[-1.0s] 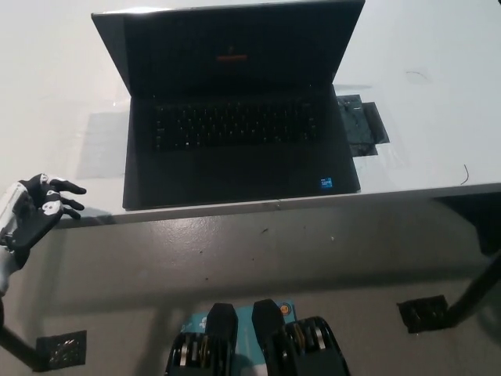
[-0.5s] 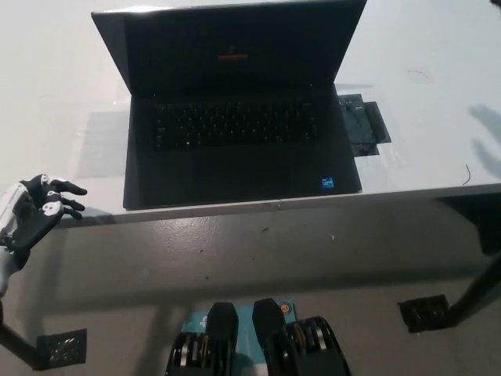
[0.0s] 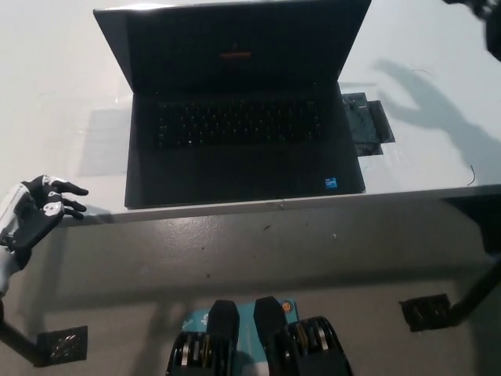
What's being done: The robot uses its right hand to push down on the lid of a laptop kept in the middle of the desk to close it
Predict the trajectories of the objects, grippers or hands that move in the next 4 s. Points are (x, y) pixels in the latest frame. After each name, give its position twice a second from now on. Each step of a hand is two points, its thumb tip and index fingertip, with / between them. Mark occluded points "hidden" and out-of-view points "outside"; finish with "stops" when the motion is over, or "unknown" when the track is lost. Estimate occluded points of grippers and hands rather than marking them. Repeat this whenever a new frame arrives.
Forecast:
gray laptop: (234, 105) (234, 105) (234, 105) (238, 112) (241, 142) (236, 143) stops
left robot hand: (82, 217)/(88, 192) (85, 211)/(91, 186) (87, 206)/(94, 180) (86, 203)/(94, 177) (82, 198)/(92, 171) (83, 191)/(92, 164) (83, 192)/(91, 165) (81, 193)/(90, 167) (80, 192)/(87, 167)
right robot hand: outside outside (302, 22)/(287, 2) (313, 38)/(297, 10) (318, 103)/(324, 81) (341, 201)/(326, 170) (352, 197)/(333, 170) (430, 176)/(399, 131) outside

